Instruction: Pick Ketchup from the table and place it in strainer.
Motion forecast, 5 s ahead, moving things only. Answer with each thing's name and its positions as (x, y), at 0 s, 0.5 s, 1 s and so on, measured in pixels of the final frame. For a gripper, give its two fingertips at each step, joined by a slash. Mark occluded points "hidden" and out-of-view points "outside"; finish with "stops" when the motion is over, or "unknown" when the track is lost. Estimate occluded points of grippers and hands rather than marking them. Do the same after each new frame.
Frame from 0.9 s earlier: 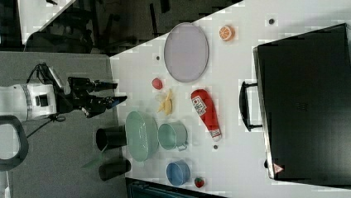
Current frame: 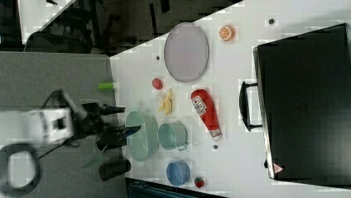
red ketchup bottle: (206, 113) (206, 113) (206, 113) (206, 113) (187, 113) (164, 113) (141, 113) (130, 123) (121, 134) (119, 140) (129, 138)
gripper: (140, 127)/(125, 109) (174, 116)/(164, 107) (198, 108)/(192, 106) (210, 106)/(203, 105) (195, 107)/(187, 106) (172, 108)/(164, 108) (150, 109)/(141, 109) (140, 120)/(133, 120) (131, 132)/(127, 131) (125, 139)/(121, 137) (123, 135)/(116, 132)

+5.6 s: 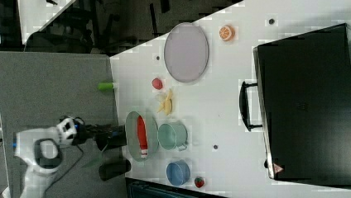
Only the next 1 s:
gripper: (120, 130)/(111, 126) (108, 125)/(96, 112) (113, 119)/(99, 97)

